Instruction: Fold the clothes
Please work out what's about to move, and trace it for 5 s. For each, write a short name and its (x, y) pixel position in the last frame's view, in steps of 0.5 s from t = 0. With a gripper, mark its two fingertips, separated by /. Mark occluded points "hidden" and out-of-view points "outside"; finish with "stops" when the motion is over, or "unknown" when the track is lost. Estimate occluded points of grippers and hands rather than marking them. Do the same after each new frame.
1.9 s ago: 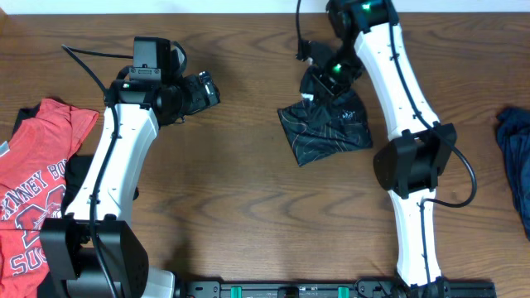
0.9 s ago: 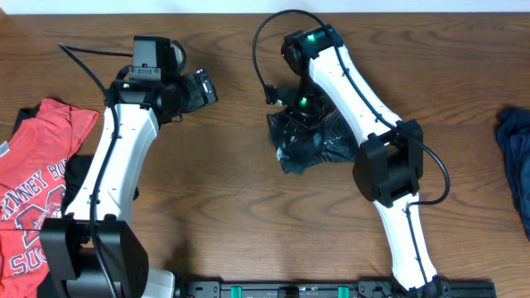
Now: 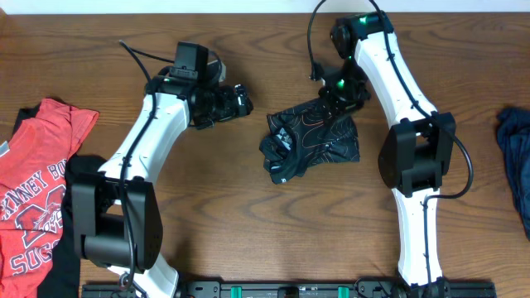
robot's left gripper: (221, 115)/(253, 107) (224, 116)/(255, 108) (225, 118)/(257, 110) (270, 122)/(299, 118) (275, 152)/(303, 145) (282, 133)/(296, 129) (288, 131)/(289, 131) (285, 120)/(289, 119) (262, 137)/(288, 131) (275, 142)/(276, 142) (275, 139)/(276, 138)
robot's right gripper: (328, 127)/(337, 124) (326, 152)/(346, 147) (334, 152)/(341, 152) (335, 148)/(347, 148) (361, 117)/(380, 118) stops

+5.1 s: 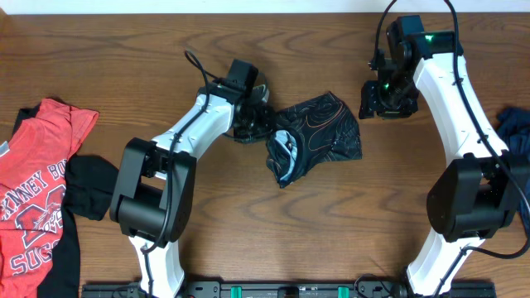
black patterned garment: (314, 137) (311, 135) (311, 135) (311, 135) (311, 135) (307, 137) (297, 142) (287, 147) (278, 152) (271, 156) (276, 155)
robot's left gripper: (275, 135)/(276, 135) (269, 104)/(270, 104) (267, 104)/(267, 104) (250, 114)/(281, 104) (248, 118)/(281, 108) (248, 118)/(281, 108) (248, 118)/(281, 108) (248, 116)/(281, 107) (234, 133)/(269, 124) (193, 162)/(230, 154) (209, 169)/(245, 166)
robot's right gripper: (362, 117)/(382, 117) (361, 116)/(382, 116) (361, 116)/(382, 116) (352, 107)/(384, 106) (338, 114)/(361, 116) (328, 120)/(340, 123) (316, 130)/(324, 134) (314, 131)/(321, 134) (299, 143)/(305, 143) (308, 141)/(313, 143) (310, 141)/(315, 143)

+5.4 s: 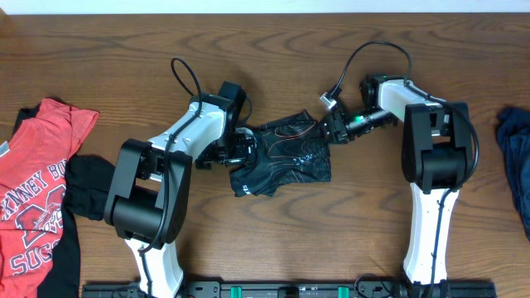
black patterned garment: (280, 155) (290, 147) (307, 133) (333, 111) (381, 86) (431, 81) (477, 87) (518, 88) (528, 87) hidden hidden
robot's left gripper: (213, 168)/(249, 166) (215, 167)/(251, 166) (223, 156)/(258, 153) (227, 147)/(262, 144) (231, 146)/(266, 143) (254, 154)/(289, 156) (269, 163)/(304, 169) (273, 166)/(307, 171) (271, 171)/(306, 177) (273, 173)/(308, 177) (277, 170)/(312, 174)
robot's right gripper: (308, 141)/(313, 143) (304, 149)/(304, 149) (324, 133)/(324, 133) (357, 86)/(358, 86) (406, 67)/(407, 67) (462, 65)/(463, 65) (509, 73)/(510, 74) outside outside outside outside

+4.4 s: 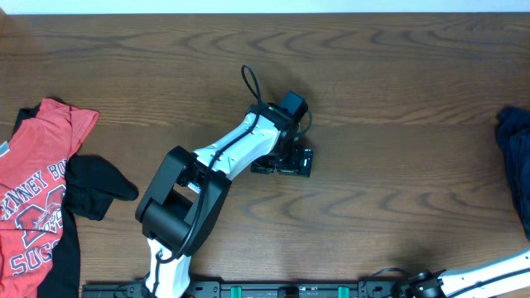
black patterned garment: hidden hidden (484, 66) (517, 99) (528, 118) (528, 127) (528, 133) (528, 135) (528, 132) (519, 116) (521, 110)
robot's left gripper: (272, 172)/(307, 177) (277, 170)/(312, 174) (277, 171)/(312, 175) (280, 172)/(315, 175) (283, 174)/(318, 177) stops
robot's right gripper: outside outside (520, 52)/(521, 52) outside outside outside outside outside outside (504, 123)/(505, 123) outside

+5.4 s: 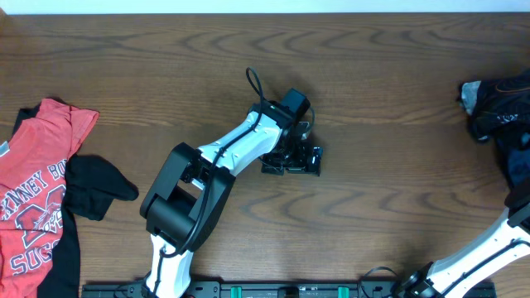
black patterned garment: (511, 108) (510, 123) (527, 125) (528, 122) (528, 119) (528, 119) (528, 118) (528, 116) (528, 124) (528, 133) (528, 133)
robot's right gripper: (526, 98)/(527, 98) outside outside outside outside outside outside outside outside outside outside

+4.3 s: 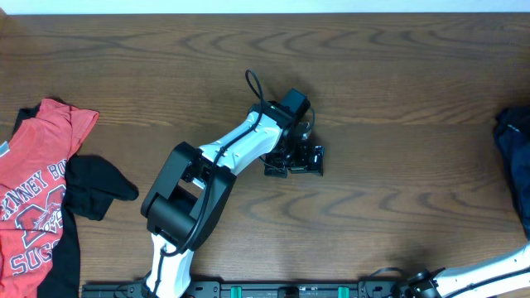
black patterned garment: (528, 133) (528, 133) (528, 133) (528, 129) (528, 123) (492, 120) (444, 130) (433, 147) (431, 166) (431, 161) (454, 149)
robot's left gripper: (289, 176)/(323, 176) (291, 174)/(325, 175) (291, 174)/(325, 175) (293, 171)/(326, 172) (295, 168)/(328, 169) (287, 158)/(321, 158) (266, 142)/(297, 135) (269, 143)/(301, 136) (277, 147)/(309, 141) (283, 149)/(315, 145) (283, 148)/(316, 143)
robot's right gripper: outside outside outside outside outside (479, 63)/(480, 63) (462, 105)/(463, 105) (481, 113)/(482, 113) (474, 152)/(475, 153) (453, 146)/(454, 146) (478, 133)/(479, 133)

